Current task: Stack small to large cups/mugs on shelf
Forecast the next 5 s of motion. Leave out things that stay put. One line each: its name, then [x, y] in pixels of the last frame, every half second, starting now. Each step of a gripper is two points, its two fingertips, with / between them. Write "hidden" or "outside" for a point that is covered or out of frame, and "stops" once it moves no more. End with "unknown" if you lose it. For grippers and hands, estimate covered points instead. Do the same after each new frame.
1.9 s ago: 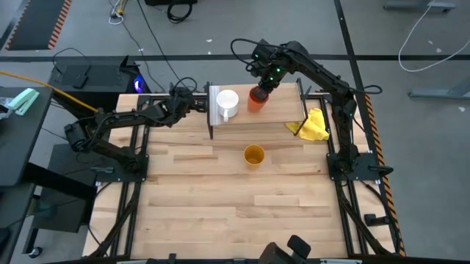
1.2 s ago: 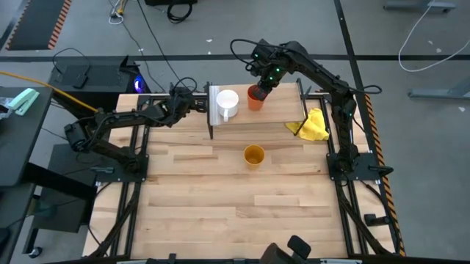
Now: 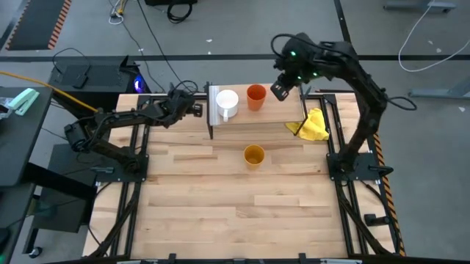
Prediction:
robot's left gripper: [188, 102]/[188, 102] [180, 112]/[180, 112] [182, 119]/[182, 119] [182, 120]/[183, 121] [181, 121]/[182, 121] [181, 121]/[182, 121] [180, 127]/[181, 127] [188, 146]/[189, 147] [192, 164]/[192, 165] [195, 166]/[195, 166] [196, 165]/[196, 165]
robot's right gripper: [274, 84]/[276, 82] [294, 102]/[295, 101] [307, 104]/[308, 104] [310, 105]/[310, 105] [303, 108]/[303, 108] [301, 110]/[301, 110] [305, 115]/[306, 115] [298, 131]/[299, 131] [284, 143]/[284, 143] [269, 142]/[269, 141] [263, 147]/[265, 143]

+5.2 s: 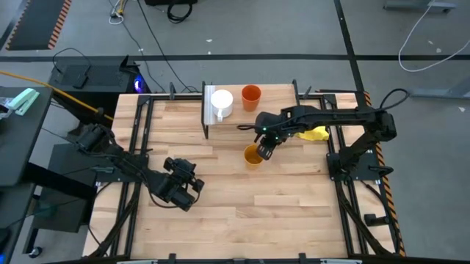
yellow cup: [254, 156] [254, 156] [254, 156] [254, 156] [255, 157] [258, 160] [261, 150] [262, 132] [266, 108] [273, 94] [277, 95]
robot's left gripper: [196, 165]/[196, 165] [196, 165]/[196, 165] [196, 165]/[197, 165] [196, 165]/[197, 165] [196, 165]/[196, 165] [196, 165]/[197, 165] [196, 165]/[197, 165] [196, 165]/[196, 165] [196, 160]/[197, 161] [196, 153]/[196, 153] [196, 153]/[196, 153]
robot's right gripper: [262, 147]/[265, 143] [260, 149]/[262, 145] [259, 150]/[261, 146] [259, 150]/[261, 147] [260, 150]/[261, 149] [261, 152]/[261, 152] [262, 147]/[262, 147] [270, 126]/[270, 126] [276, 96]/[276, 96] [282, 86]/[282, 86] [283, 85]/[283, 85]

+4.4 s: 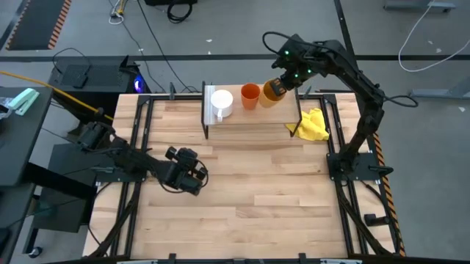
yellow cup: [272, 94] [276, 95] [281, 95] [283, 98] stops
robot's left gripper: [196, 154]/[196, 154] [196, 153]/[196, 153] [196, 154]/[196, 154] [196, 154]/[197, 154] [196, 154]/[196, 154] [196, 154]/[196, 154] [196, 154]/[196, 154] [196, 154]/[197, 154] [198, 157]/[198, 158] [199, 162]/[200, 162] [202, 160]/[203, 161]
robot's right gripper: [281, 88]/[281, 88] [283, 85]/[283, 85] [288, 90]/[288, 90] [291, 93]/[291, 92] [291, 93]/[292, 92] [290, 91]/[292, 89] [296, 87]/[298, 86] [308, 93]/[310, 91] [313, 110]/[315, 108] [307, 138]/[307, 136] [309, 163]/[307, 160]

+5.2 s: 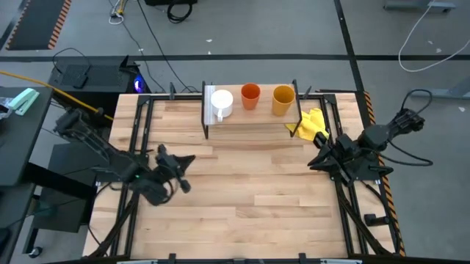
robot's left gripper: [196, 156]/[197, 157] [188, 158]/[188, 159] [187, 194]/[186, 195] [178, 171]/[178, 172] [171, 162]/[171, 163] [165, 164]/[165, 166] [166, 176]/[165, 177] [168, 179]/[168, 180] [171, 180]/[170, 182] [178, 172]/[177, 173] [182, 156]/[182, 158]
robot's right gripper: [309, 169]/[307, 166] [312, 177]/[309, 174] [312, 180]/[310, 177] [315, 180]/[312, 177] [328, 172]/[325, 169] [338, 163]/[335, 161] [335, 170]/[332, 168] [329, 176]/[326, 174] [326, 188]/[323, 186] [310, 179]/[308, 177] [295, 155]/[295, 152]

